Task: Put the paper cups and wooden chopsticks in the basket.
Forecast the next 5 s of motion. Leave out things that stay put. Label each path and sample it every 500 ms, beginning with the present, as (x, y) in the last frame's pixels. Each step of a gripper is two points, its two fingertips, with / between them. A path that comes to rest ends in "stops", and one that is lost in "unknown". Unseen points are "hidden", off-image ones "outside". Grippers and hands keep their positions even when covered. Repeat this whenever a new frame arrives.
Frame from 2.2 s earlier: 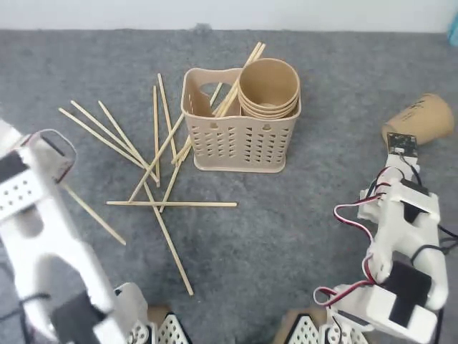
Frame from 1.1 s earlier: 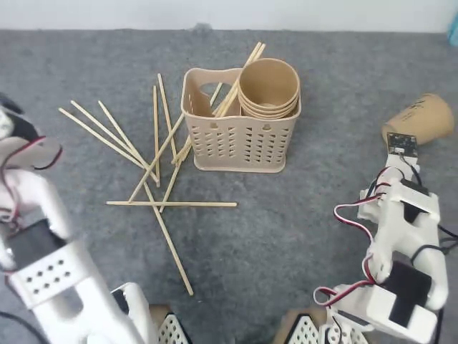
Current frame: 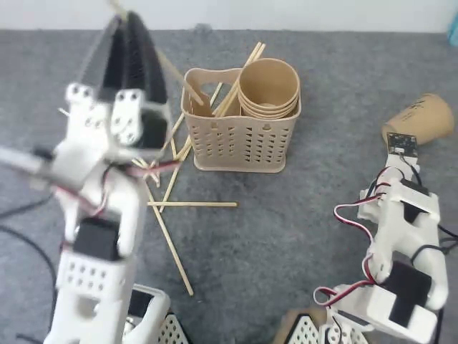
wooden chopstick: (152, 49) (189, 54) (192, 69) (197, 87) stops
left gripper: (121, 14)/(131, 11) (166, 9)/(174, 8) (159, 10)/(169, 8) (144, 17)/(156, 16) (122, 62)/(132, 60) (122, 131)/(127, 130) (138, 158)/(142, 157) (141, 164)/(146, 163) (139, 171)/(144, 171) (137, 177)/(143, 176) (136, 181)/(142, 180)
right gripper: (379, 204)/(385, 205) (379, 204)/(385, 205) (379, 204)/(385, 205) (379, 204)/(385, 205) (379, 204)/(385, 205) (379, 204)/(385, 205) (379, 204)/(385, 205) (383, 200)/(389, 202) (402, 183)/(409, 186) (426, 163)/(432, 167) (454, 142)/(457, 145)

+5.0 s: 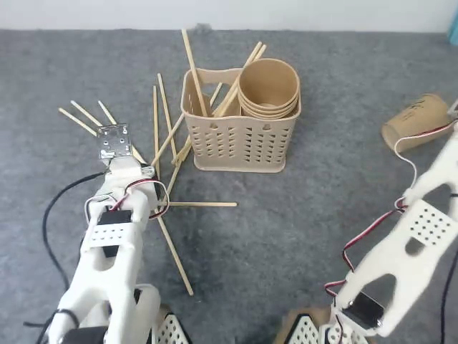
brown paper cup: (419, 123) (415, 123) (332, 128) (320, 131) (321, 132) (332, 126) (342, 120) (352, 115) (368, 140) (343, 181) (319, 189)
right gripper: (454, 142)/(457, 145) (440, 136)/(447, 139) (378, 128)/(385, 130) (369, 120)/(378, 122) (356, 119)/(379, 120) (355, 119)/(374, 120) (355, 119)/(369, 119) (355, 119)/(364, 118) (383, 141)/(390, 139) (364, 177)/(370, 174) (344, 189)/(352, 186)

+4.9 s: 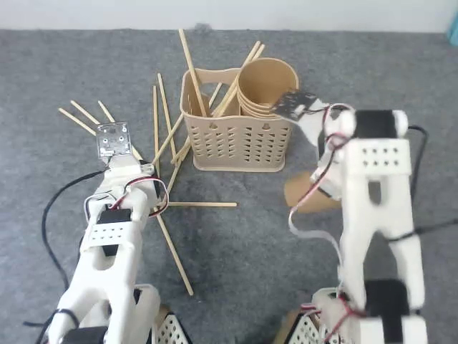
brown paper cup: (316, 189) (331, 190) (337, 191) (337, 190) (336, 190) (332, 189) (308, 190) (288, 192) (301, 194) (308, 195) (301, 194)
left gripper: (135, 181)/(141, 181) (135, 181)/(141, 181) (134, 181)/(139, 181) (131, 182)/(137, 181) (128, 182)/(134, 181) (127, 182)/(133, 181) stops
right gripper: (336, 188)/(344, 184) (374, 194)/(384, 192) (388, 197)/(398, 197) (387, 198)/(395, 198) (385, 199)/(393, 200) (380, 199)/(387, 200) (342, 198)/(349, 199) (308, 198)/(315, 197) (304, 200)/(312, 197) (350, 196)/(357, 195) (342, 204)/(349, 203)

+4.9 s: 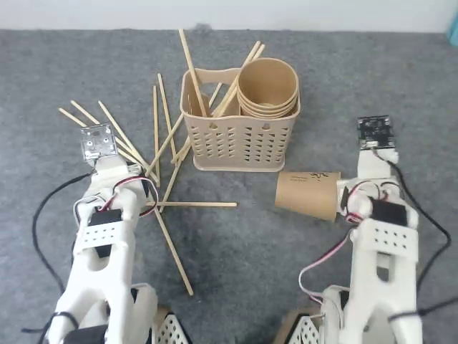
brown paper cup: (308, 195) (272, 191) (243, 184) (240, 172) (240, 172) (240, 172) (244, 187) (251, 200) (262, 209) (276, 227) (296, 210)
left gripper: (127, 182)/(133, 181) (114, 178)/(119, 176) (96, 181)/(102, 177) (91, 181)/(96, 177) stops
right gripper: (353, 204)/(360, 204) (299, 204)/(306, 203) (248, 200)/(255, 196) (278, 181)/(286, 177) (290, 186)/(301, 183) (272, 192)/(296, 187) (267, 198)/(286, 194) (266, 204)/(279, 200) (278, 205)/(287, 202) (289, 220)/(296, 217) (311, 204)/(317, 202)

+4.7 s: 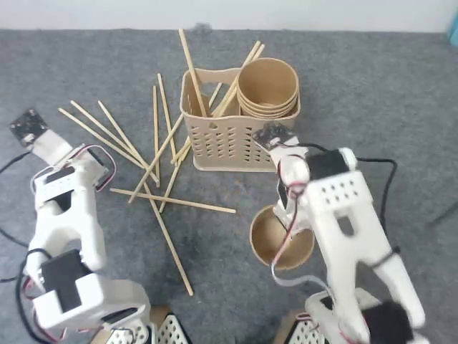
brown paper cup: (282, 237) (306, 192) (330, 146) (291, 106) (279, 88) (283, 85) (268, 82) stops
left gripper: (91, 181)/(96, 177) (91, 181)/(96, 177) (91, 181)/(96, 177) (91, 181)/(96, 177) (91, 181)/(97, 177) (93, 181)/(98, 177) (93, 181)/(99, 177) (93, 182)/(99, 177) (94, 184)/(101, 179) (93, 187)/(102, 181) (93, 191)/(105, 183)
right gripper: (293, 230)/(300, 227) (322, 187)/(329, 186) (351, 144)/(359, 145) (316, 103)/(325, 102) (301, 87)/(313, 86) (325, 95)/(345, 96) (365, 113)/(391, 117) (365, 171)/(378, 174) (337, 204)/(345, 204) stops

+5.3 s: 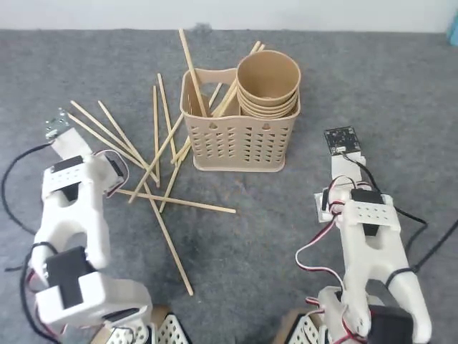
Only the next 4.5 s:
wooden chopstick: (173, 201) (174, 201) (165, 214) (137, 222) (133, 143) (128, 63) (147, 41) (183, 58) (215, 90) (221, 97)
left gripper: (95, 193)/(109, 183) (103, 197)/(117, 186) (110, 193)/(116, 187) (100, 176)/(106, 172) (84, 103)/(92, 100) (68, 29)/(79, 29) (92, 0)/(105, 0) (143, 0)/(158, 0) (95, 30)/(143, 18) (40, 114)/(78, 92)

